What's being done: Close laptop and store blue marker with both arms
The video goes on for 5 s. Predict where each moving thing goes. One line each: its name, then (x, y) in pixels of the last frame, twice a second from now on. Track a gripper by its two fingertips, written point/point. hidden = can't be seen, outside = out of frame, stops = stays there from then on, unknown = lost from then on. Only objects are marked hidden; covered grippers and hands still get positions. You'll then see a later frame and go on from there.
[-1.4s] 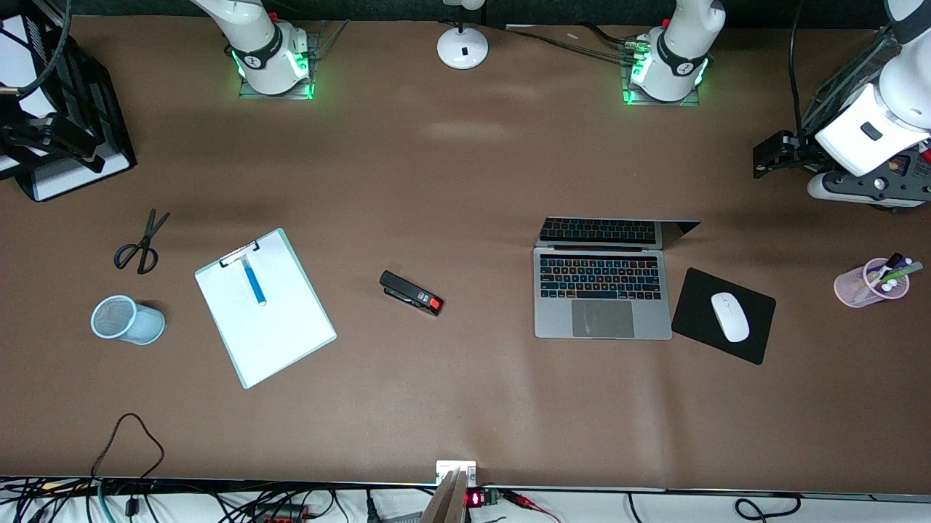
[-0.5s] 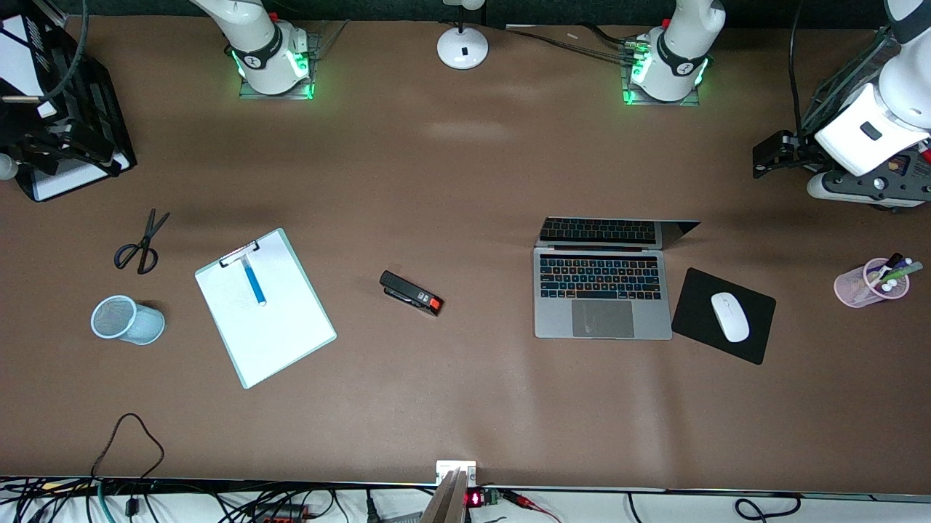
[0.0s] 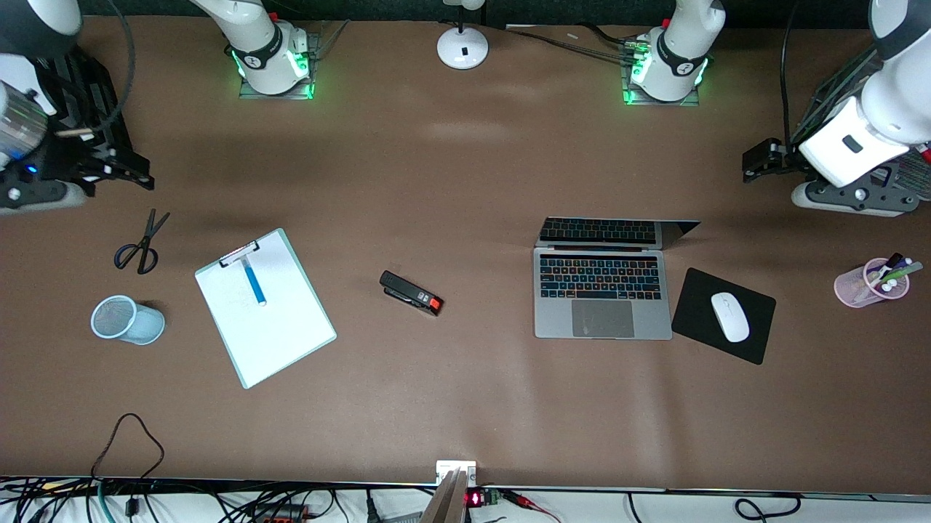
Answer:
blue marker: (253, 280) (253, 280) (253, 280) (253, 280) (253, 280) (253, 280) (253, 280) (253, 280) (252, 284) (236, 288) (198, 295)
robot's left gripper: (745, 178)/(803, 184) (723, 182)/(778, 190) (721, 194)/(760, 200) (715, 179)/(716, 179) (650, 174)/(650, 174) (619, 200)/(619, 200) (618, 223)/(618, 223) (621, 245)/(621, 245) (615, 267)/(616, 267) (620, 291)/(620, 291) (613, 312)/(613, 312)
robot's right gripper: (95, 192)/(149, 186) (140, 238)/(184, 221) (188, 275)/(215, 260) (222, 298)/(246, 281) (236, 305)/(255, 291) (244, 307)/(262, 294) (251, 307)/(265, 296) (254, 305)/(266, 296) (256, 304)/(262, 300) (233, 317)/(240, 312) (208, 318)/(215, 312)

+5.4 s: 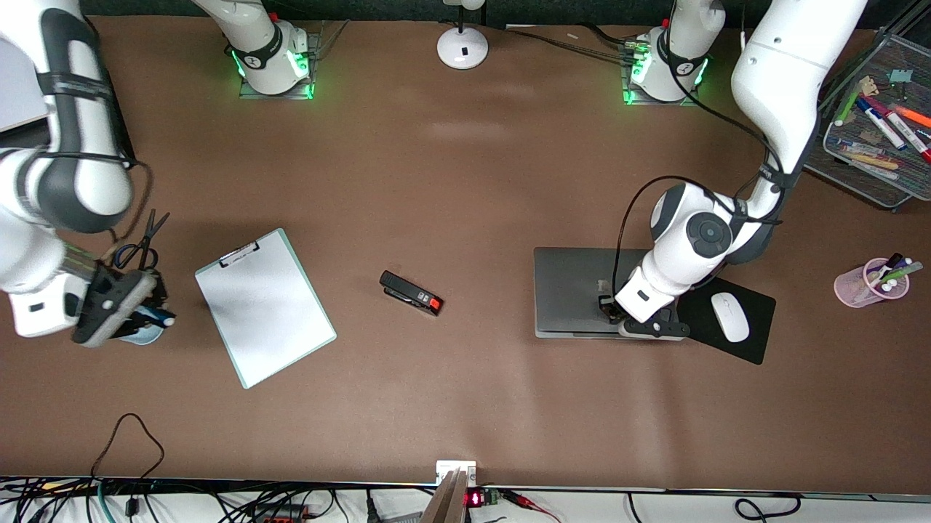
blue marker: (145, 314) (129, 318) (114, 314) (107, 314) (112, 318) stops
robot's left gripper: (610, 321)/(611, 321) (607, 328)/(607, 328) (611, 332)/(612, 332) (644, 299)/(645, 299) (681, 262)/(681, 262) (738, 227)/(767, 232) (726, 204)/(783, 212) (736, 213)/(792, 219) stops
robot's right gripper: (162, 324)/(169, 317) (150, 329)/(155, 320) (128, 318)/(133, 310) (114, 320)/(119, 312) (116, 322)/(121, 313) (97, 330)/(117, 297) (89, 331)/(114, 288) (90, 310)/(124, 272) (96, 276)/(138, 248) (90, 223)/(142, 204) (88, 165)/(143, 155)

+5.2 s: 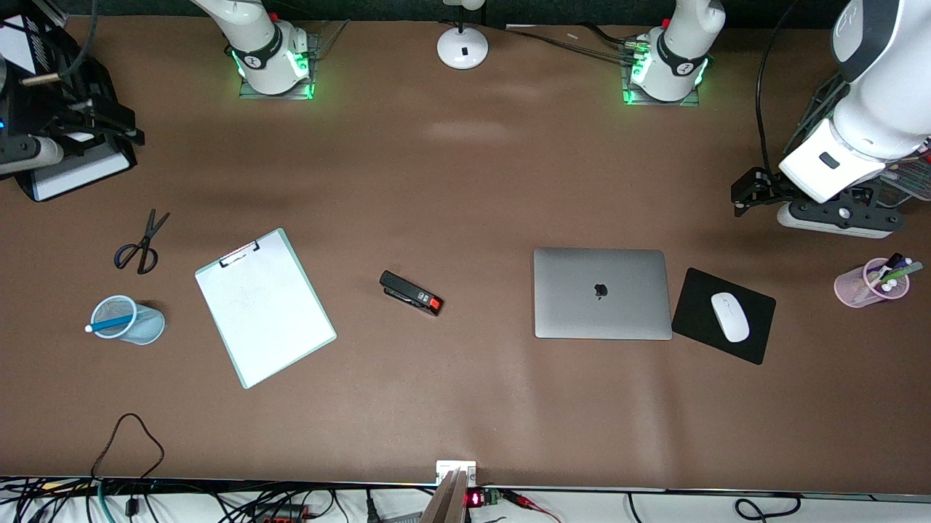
robot's right gripper: (85, 152)/(140, 141) (67, 154)/(125, 147) (50, 164)/(112, 161) (42, 183)/(104, 186) (51, 188)/(110, 189) (57, 181)/(115, 183) (62, 174)/(120, 174) (60, 170)/(118, 170) (64, 171)/(122, 171) stops

